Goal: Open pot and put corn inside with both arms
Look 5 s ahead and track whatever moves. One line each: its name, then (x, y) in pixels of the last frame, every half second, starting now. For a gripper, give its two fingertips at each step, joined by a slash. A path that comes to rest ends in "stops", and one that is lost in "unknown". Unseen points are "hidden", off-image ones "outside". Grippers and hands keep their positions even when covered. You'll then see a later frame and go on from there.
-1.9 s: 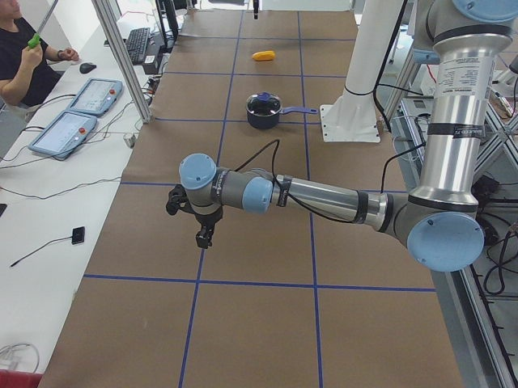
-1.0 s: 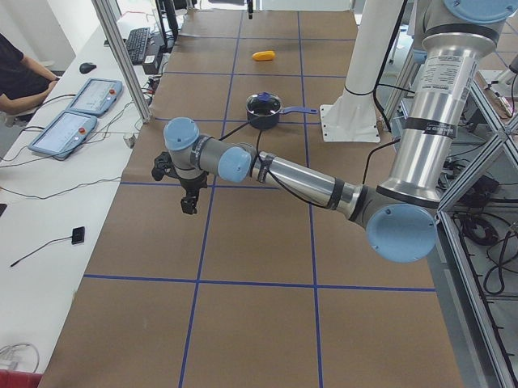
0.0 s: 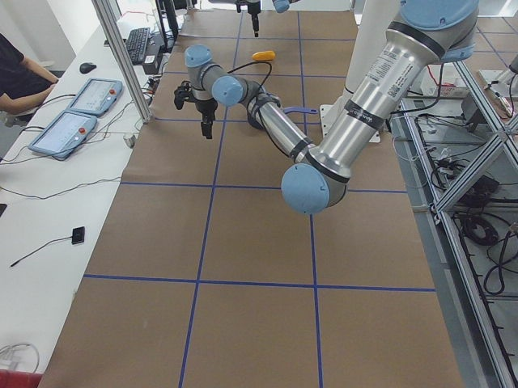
robot's left gripper: (209, 139)/(213, 122) (230, 120)/(232, 104) (235, 116)/(237, 101) (236, 118)/(238, 103) (236, 119)/(238, 104) (236, 120)/(238, 105) (239, 116)/(241, 102) (257, 105)/(260, 93) (261, 100)/(265, 88) stops
robot's right gripper: (256, 37)/(255, 30) (262, 45)/(259, 38) (266, 54)/(263, 46) (269, 58)/(265, 51) (269, 60)/(266, 54) (268, 61)/(266, 57) (260, 59)/(258, 55) (255, 58)/(253, 55) stops

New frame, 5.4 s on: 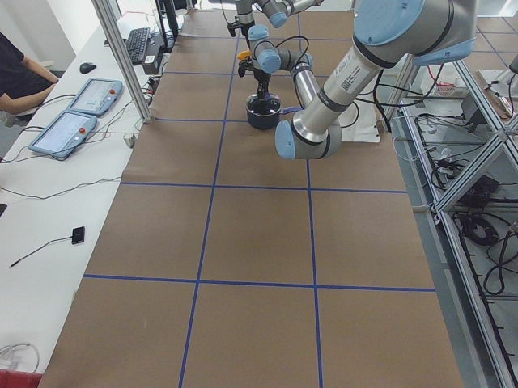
glass lid with blue knob: (264, 103) (255, 105) (247, 107) (240, 121) (234, 147) (227, 174) (229, 194) (236, 203) stops
yellow corn cob: (248, 55) (253, 66) (258, 77) (260, 87) (260, 95) (259, 104) (259, 109) stops
robot's left gripper: (263, 104)/(266, 94) (263, 102)/(266, 93) (251, 100)/(255, 91) (233, 115)/(238, 105) (221, 135)/(228, 125) (218, 174)/(226, 164) (228, 198)/(236, 186) (231, 204)/(240, 191) (214, 210)/(226, 192) (189, 257)/(203, 233) (189, 285)/(201, 258)
robot's right gripper: (254, 59)/(252, 56) (254, 61)/(252, 58) (260, 77)/(257, 74) (266, 96)/(263, 93) (271, 103)/(266, 100) (260, 86)/(254, 82) (239, 55)/(236, 51) (228, 38)/(227, 32) (230, 32)/(229, 24) (238, 28)/(239, 19) (250, 20)/(250, 12)

